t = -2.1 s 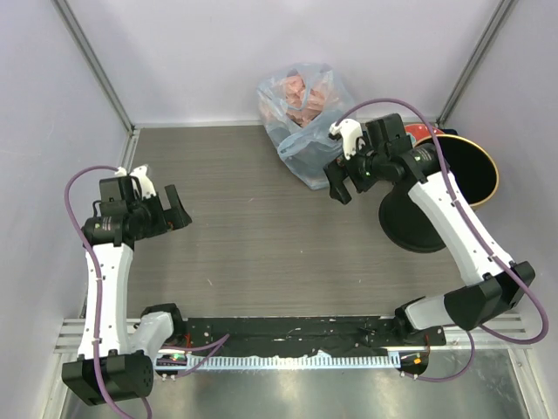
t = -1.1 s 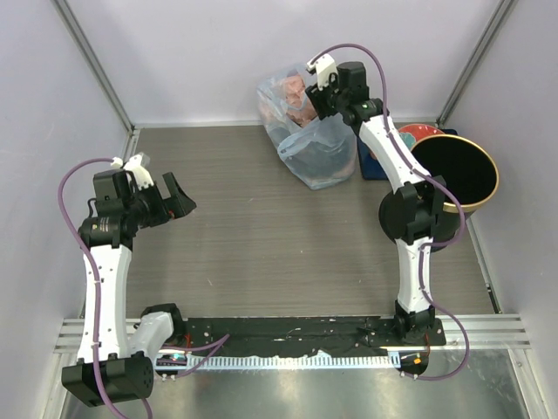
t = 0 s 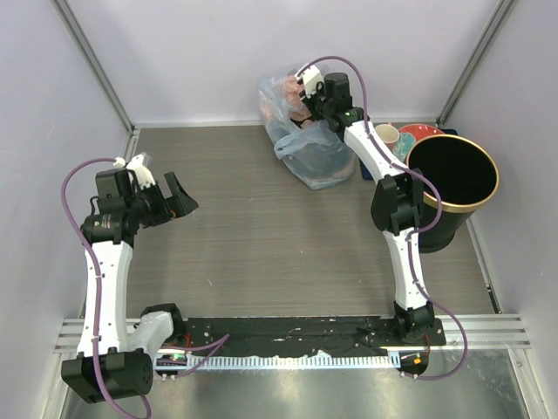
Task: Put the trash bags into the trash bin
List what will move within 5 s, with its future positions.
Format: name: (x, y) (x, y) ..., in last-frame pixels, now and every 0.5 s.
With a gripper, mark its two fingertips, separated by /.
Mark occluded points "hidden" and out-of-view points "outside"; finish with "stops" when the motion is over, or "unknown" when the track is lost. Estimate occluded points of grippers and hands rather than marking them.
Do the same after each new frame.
pink plastic trash bag: (296, 101) (296, 101) (296, 101) (296, 101) (295, 99) (298, 95) (307, 90) (295, 95) (268, 173) (290, 236) (307, 235)
robot's left gripper: (169, 213)/(196, 203) (169, 213)/(196, 203) (169, 213)/(196, 203) (170, 213)/(197, 203) (170, 211)/(196, 202) (170, 211)/(197, 202) (170, 211)/(197, 202) (183, 193)/(207, 194) (196, 190)/(215, 201) (202, 217)/(218, 225) (252, 217)/(265, 229)
robot's right gripper: (308, 105)/(313, 101) (315, 85)/(315, 85) (312, 85)/(321, 77) (306, 121)/(319, 108) (301, 107)/(312, 98) (316, 94)/(316, 94) (333, 51)/(333, 51) (306, 53)/(306, 53) (285, 132)/(285, 132) (303, 202)/(321, 188) (317, 221)/(338, 209)

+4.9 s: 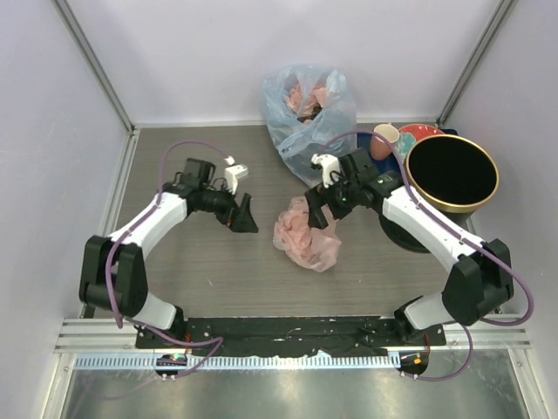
pink plastic trash bag: (307, 235) (307, 236) (308, 236) (290, 215) (285, 218) (285, 221) (290, 225) (292, 228) (286, 175) (277, 83) (284, 169)
robot's left gripper: (244, 218)/(257, 229) (274, 208)/(289, 221) (285, 218)/(285, 218) (257, 189)/(257, 189) (238, 252)/(239, 252) (230, 220)/(241, 230) (237, 209)/(255, 219) (268, 208)/(278, 215) (255, 213)/(255, 213) (233, 162)/(233, 163) (250, 229)/(250, 229)
robot's right gripper: (310, 223)/(330, 209) (323, 227)/(344, 218) (319, 254)/(337, 247) (328, 170)/(328, 170) (322, 209)/(322, 209) (322, 212)/(322, 212) (321, 215)/(321, 215) (322, 215)/(322, 215) (324, 209)/(324, 209) (313, 168)/(313, 168) (316, 227)/(316, 227)

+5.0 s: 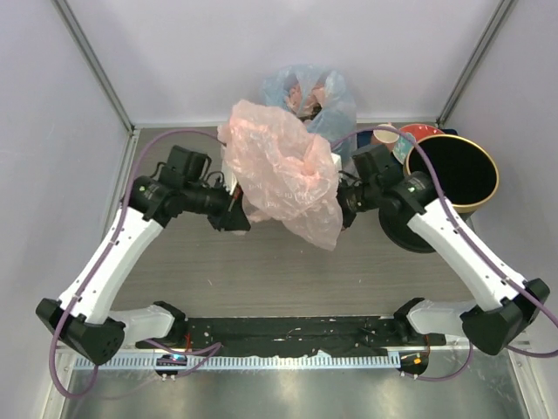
pink plastic trash bag: (284, 170) (277, 174) (271, 206) (253, 197) (255, 200) (259, 205) (244, 211) (233, 214) (223, 213) (208, 209) (197, 208)
black trash bin: (438, 193) (438, 193) (438, 193) (438, 193) (438, 193) (438, 193) (438, 193) (438, 193) (402, 196) (339, 210) (306, 204)
gold bin rim ring: (452, 173) (452, 173) (452, 173) (452, 173) (452, 173) (452, 173) (452, 173) (452, 173) (412, 175) (344, 189) (309, 180)
robot's left gripper: (250, 226)/(250, 226) (244, 266)/(244, 266) (227, 184)/(227, 184) (246, 197)/(250, 202) (272, 198)/(276, 203) (270, 196)/(270, 196) (254, 202)/(255, 202) (249, 204)/(249, 204) (242, 194)/(242, 194) (224, 184)/(224, 184) (220, 182)/(220, 182)
robot's right gripper: (315, 225)/(315, 225) (327, 257)/(327, 257) (322, 190)/(322, 190) (270, 171)/(270, 171) (259, 174)/(259, 174) (273, 170)/(280, 170) (391, 155)/(414, 145) (403, 190)/(414, 183) (376, 200)/(378, 199) (319, 231)/(320, 229) (295, 227)/(296, 224)

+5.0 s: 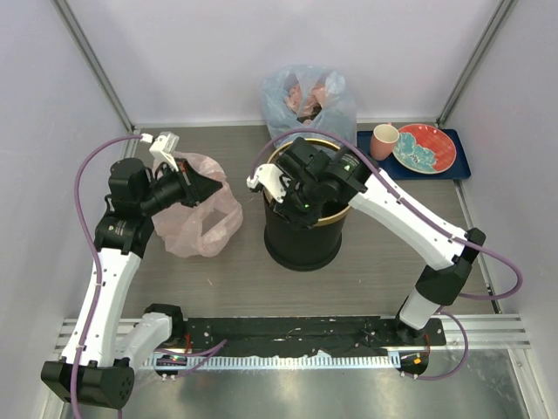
pink plastic trash bag: (197, 208) (199, 208) (202, 204) (206, 200) (212, 180) (243, 140) (316, 172) (298, 174) (287, 169) (292, 164) (296, 163)
gold bin rim ring: (309, 182) (331, 163) (385, 200) (423, 237) (427, 241) stops
robot's left gripper: (220, 182)/(220, 182) (220, 182)/(221, 183) (221, 180)/(221, 180) (222, 174)/(222, 174) (223, 140)/(223, 140) (258, 104)/(258, 104) (330, 151)/(330, 151) (284, 147)/(284, 147) (278, 132)/(278, 132) (278, 116)/(278, 116) (288, 118)/(288, 118)
robot's right gripper: (295, 227)/(296, 224) (310, 183)/(312, 180) (405, 227)/(407, 225) (397, 256)/(406, 249) (399, 220)/(418, 207) (387, 167)/(405, 153) (386, 148)/(404, 139) (343, 174)/(351, 164) (318, 178)/(321, 176) (349, 178)/(365, 161) (317, 214)/(321, 206)

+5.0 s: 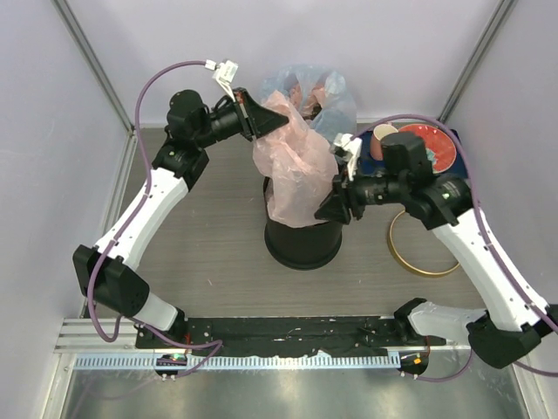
pink plastic trash bag: (296, 163) (300, 169) (305, 174) (303, 175) (303, 177) (303, 178) (303, 177) (301, 171) (306, 167) (313, 169) (311, 173)
robot's left gripper: (288, 118)/(288, 118) (298, 144)/(298, 144) (306, 156)/(306, 157) (310, 163)/(310, 163) (311, 178)/(311, 178) (312, 168)/(312, 169) (312, 158)/(312, 158) (252, 125)/(259, 147) (247, 150)/(256, 162) (296, 191)/(299, 197) (278, 180)/(285, 197)
robot's right gripper: (316, 214)/(320, 206) (318, 205)/(328, 197) (336, 194)/(356, 169) (312, 184)/(331, 153) (315, 193)/(328, 152) (299, 183)/(312, 150) (302, 165)/(302, 164) (311, 168)/(311, 168) (330, 162)/(330, 162) (339, 154)/(339, 154) (331, 163)/(331, 163)

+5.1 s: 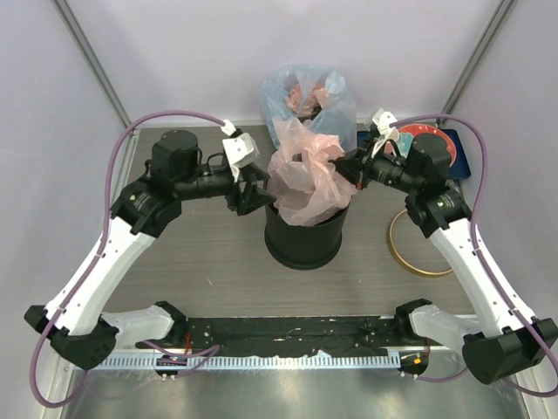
pink plastic trash bag: (309, 175) (311, 174) (305, 181) (300, 189) (300, 192) (303, 192) (307, 190) (311, 193) stops
robot's left gripper: (270, 177)/(278, 198) (298, 191)/(304, 204) (296, 204)/(297, 207) (245, 161)/(260, 176) (253, 169)/(267, 188) (272, 160)/(286, 178) (269, 161)/(283, 179) (273, 157)/(286, 178) (298, 170)/(302, 202) (300, 185)/(302, 216) (302, 189)/(305, 205)
robot's right gripper: (330, 161)/(330, 161) (325, 156)/(325, 156) (317, 179)/(317, 179) (313, 192)/(313, 192) (310, 178)/(318, 167) (303, 181)/(311, 171) (327, 166)/(327, 166) (334, 199)/(334, 199) (341, 224)/(341, 224) (339, 201)/(339, 201) (337, 176)/(337, 176)

